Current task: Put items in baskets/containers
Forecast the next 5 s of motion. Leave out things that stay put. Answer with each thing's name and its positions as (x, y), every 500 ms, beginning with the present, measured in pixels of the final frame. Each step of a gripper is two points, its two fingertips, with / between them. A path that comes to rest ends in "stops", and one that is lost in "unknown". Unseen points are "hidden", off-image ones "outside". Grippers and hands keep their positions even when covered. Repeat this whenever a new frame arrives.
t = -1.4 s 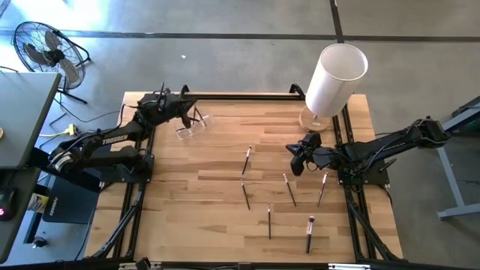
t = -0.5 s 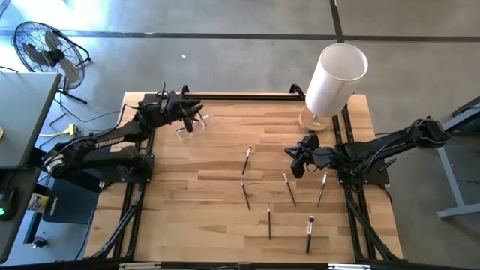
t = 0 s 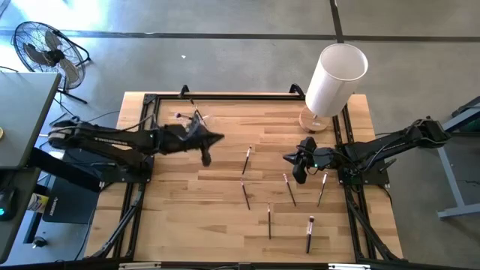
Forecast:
thin black makeup brush: (289, 190) (289, 190) (289, 190) (289, 190) (289, 190) (285, 182) (253, 151) (216, 128) (200, 112) stops
robot's left gripper: (224, 136)/(225, 136) (213, 174)/(213, 174) (191, 188)/(191, 188) (182, 190)/(182, 190) (180, 186)/(180, 186) (177, 182)/(177, 182) (177, 180)/(177, 180) (174, 175)/(174, 175) (175, 175)/(175, 175) (179, 172)/(179, 172) (179, 170)/(179, 170)
robot's right gripper: (283, 158)/(283, 158) (281, 163)/(281, 163) (287, 173)/(287, 173) (283, 176)/(287, 173) (284, 175)/(287, 174) (272, 169)/(272, 169) (243, 148)/(243, 148) (213, 121)/(213, 121) (190, 100)/(190, 100) (200, 104)/(200, 103) (217, 106)/(219, 102)

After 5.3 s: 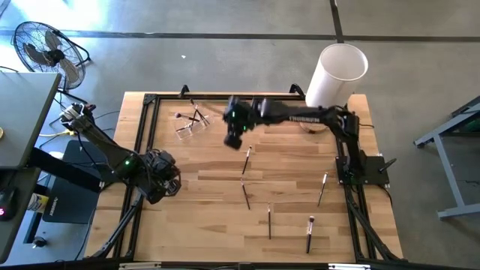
thin black makeup brush: (245, 194) (245, 194) (245, 194) (245, 194) (245, 194) (244, 194) (242, 194) (241, 194) (233, 164) (222, 138) (202, 131)
robot's left gripper: (180, 170)/(181, 172) (195, 175)/(199, 181) (230, 172)/(236, 174) (239, 179)/(246, 179) (238, 177)/(245, 176) (237, 175)/(242, 175) (238, 176)/(238, 176) (242, 173)/(242, 173) (248, 150)/(248, 150) (226, 123)/(226, 123) (197, 102)/(197, 102)
robot's right gripper: (229, 131)/(230, 130) (269, 174)/(269, 174) (301, 177)/(301, 177) (307, 175)/(307, 175) (307, 175)/(307, 175) (307, 175)/(307, 175) (307, 175)/(307, 175) (306, 173)/(306, 173) (301, 173)/(301, 173) (294, 163)/(294, 163) (285, 147)/(285, 147)

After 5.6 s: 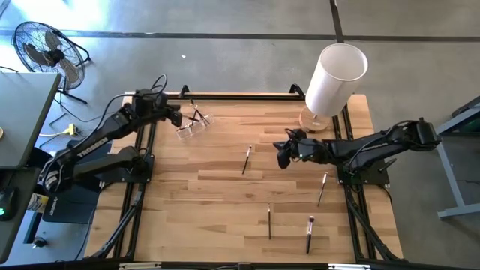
thick black makeup brush: (310, 234) (310, 234) (310, 234) (310, 234) (310, 234) (310, 234) (305, 229) (281, 204) (257, 178) (233, 144) (208, 109)
robot's left gripper: (180, 106)/(180, 106) (178, 113)/(181, 114) (199, 111)/(201, 114) (221, 172)/(221, 172) (214, 184)/(214, 184) (202, 182)/(202, 182) (202, 182)/(202, 182) (201, 183)/(201, 183) (202, 183)/(202, 183) (192, 176)/(192, 176) (192, 166)/(192, 166)
robot's right gripper: (273, 145)/(273, 145) (272, 146)/(272, 146) (270, 154)/(270, 154) (270, 155)/(270, 155) (283, 167)/(283, 167) (309, 204)/(310, 204) (312, 217)/(318, 216) (310, 221)/(315, 221) (272, 197)/(272, 197) (233, 135)/(233, 135) (208, 99)/(208, 99)

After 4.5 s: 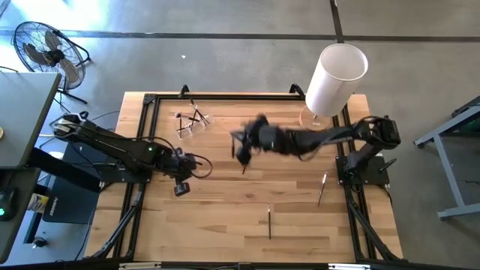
thick black makeup brush: (233, 144) (208, 109) (205, 106) (206, 108) stops
robot's left gripper: (192, 176)/(192, 176) (192, 166)/(192, 166) (192, 164)/(192, 164) (193, 163)/(193, 163) (194, 159)/(196, 163) (210, 159)/(213, 165) (234, 150)/(238, 155) (250, 142)/(255, 146) (248, 146)/(253, 149) (249, 146)/(252, 148) (247, 154)/(247, 154)
robot's right gripper: (233, 135)/(233, 135) (208, 99)/(208, 99) (201, 100)/(201, 99) (210, 103)/(212, 96) (244, 133)/(246, 131) (268, 188)/(268, 188) (301, 185)/(301, 185) (307, 180)/(307, 180) stops

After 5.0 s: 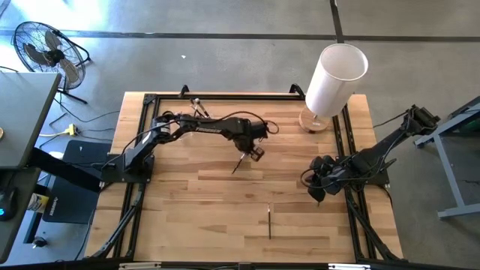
thin black makeup brush: (240, 161) (239, 165) (213, 136) (191, 121) (180, 121) (179, 124) stops
robot's left gripper: (247, 154)/(247, 154) (249, 151)/(249, 151) (222, 126)/(222, 126) (193, 105)/(193, 105) (187, 99)/(187, 99) (183, 104)/(184, 104) (182, 100)/(187, 103) (209, 114)/(213, 118) (230, 166)/(230, 166) (228, 174)/(228, 174) (225, 174)/(225, 175)
robot's right gripper: (305, 181)/(306, 180) (304, 179)/(304, 179) (298, 173)/(298, 173) (289, 159)/(289, 159) (286, 149)/(286, 149) (286, 146)/(287, 146) (285, 149)/(286, 149) (285, 151)/(285, 151) (285, 154)/(285, 154) (314, 166)/(314, 166) (321, 173)/(321, 173)

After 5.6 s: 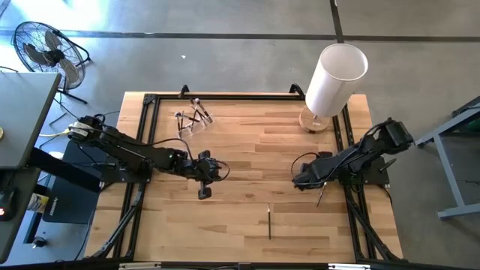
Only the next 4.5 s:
slim brush with silver ferrule: (323, 191) (323, 191) (324, 192) (316, 190) (293, 184) (294, 182) (301, 182) (306, 181) stops
robot's right gripper: (327, 172)/(327, 172) (331, 176)/(331, 176) (329, 188)/(335, 189) (322, 187)/(322, 187) (288, 183)/(288, 183) (287, 183)/(289, 183) (285, 172)/(289, 171) (299, 160)/(303, 158) (308, 164)/(311, 163) (305, 164)/(306, 164)

